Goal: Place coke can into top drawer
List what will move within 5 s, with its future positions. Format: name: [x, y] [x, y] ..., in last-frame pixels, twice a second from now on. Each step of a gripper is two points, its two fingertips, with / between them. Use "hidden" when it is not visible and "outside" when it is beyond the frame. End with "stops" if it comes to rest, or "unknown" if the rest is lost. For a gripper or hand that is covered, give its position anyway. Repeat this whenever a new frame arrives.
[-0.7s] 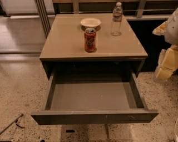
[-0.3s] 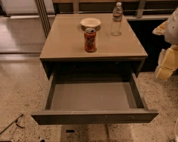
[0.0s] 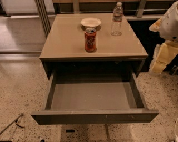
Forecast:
robot gripper: [153, 73]/[149, 29] [138, 61]/[139, 22] [125, 55]/[129, 20] [114, 51]/[119, 20] [105, 49]/[111, 21] [98, 47]/[104, 21] [92, 48]/[98, 23] [88, 49]/[93, 25] [86, 47]/[89, 29] [85, 45]/[87, 31] [86, 45]/[88, 32]

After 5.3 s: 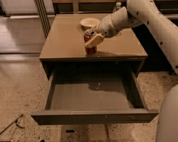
red coke can: [90, 42] [92, 45] [93, 49] [94, 60] [96, 77] [97, 92] stops
robot gripper: [86, 45]/[88, 32] [87, 49]/[89, 33] [88, 53]/[91, 36] [89, 64]/[92, 48] [91, 82]/[93, 67] [93, 96]/[95, 82] [93, 97]/[95, 82] stops

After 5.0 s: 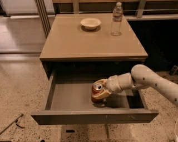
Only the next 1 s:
robot gripper: [93, 97]/[95, 83] [94, 98]/[95, 81] [98, 105]/[97, 76]

